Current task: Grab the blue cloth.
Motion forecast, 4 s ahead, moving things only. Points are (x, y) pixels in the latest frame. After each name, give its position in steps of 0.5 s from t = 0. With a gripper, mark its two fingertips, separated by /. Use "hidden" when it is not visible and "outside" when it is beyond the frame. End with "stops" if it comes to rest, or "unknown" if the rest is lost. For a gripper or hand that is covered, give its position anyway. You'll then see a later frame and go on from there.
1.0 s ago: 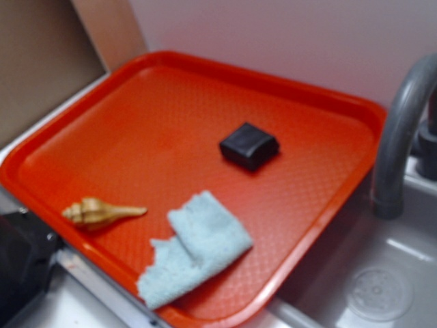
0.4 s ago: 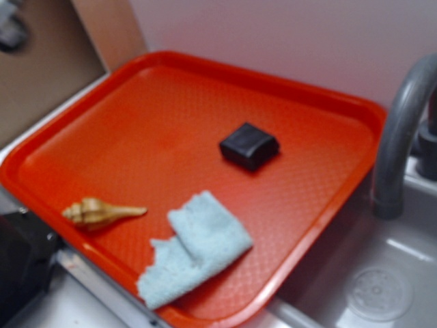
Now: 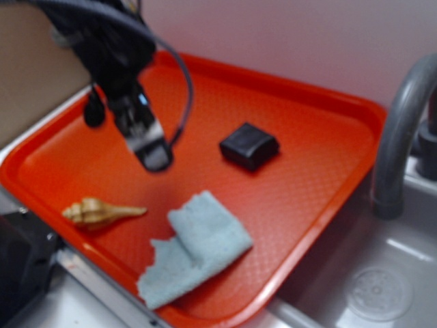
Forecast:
light blue cloth: (196, 251) (197, 258) (198, 264) (197, 269) (197, 269) (203, 265) (212, 260) (180, 150) (98, 17)
black robot gripper: (159, 168)/(145, 106) (167, 222)/(166, 157) (175, 275)/(187, 208) (149, 273)/(175, 202) (156, 279)/(188, 207) (180, 288)/(206, 237) (206, 275)/(211, 258) (173, 148)/(177, 138) (81, 5)/(87, 1)

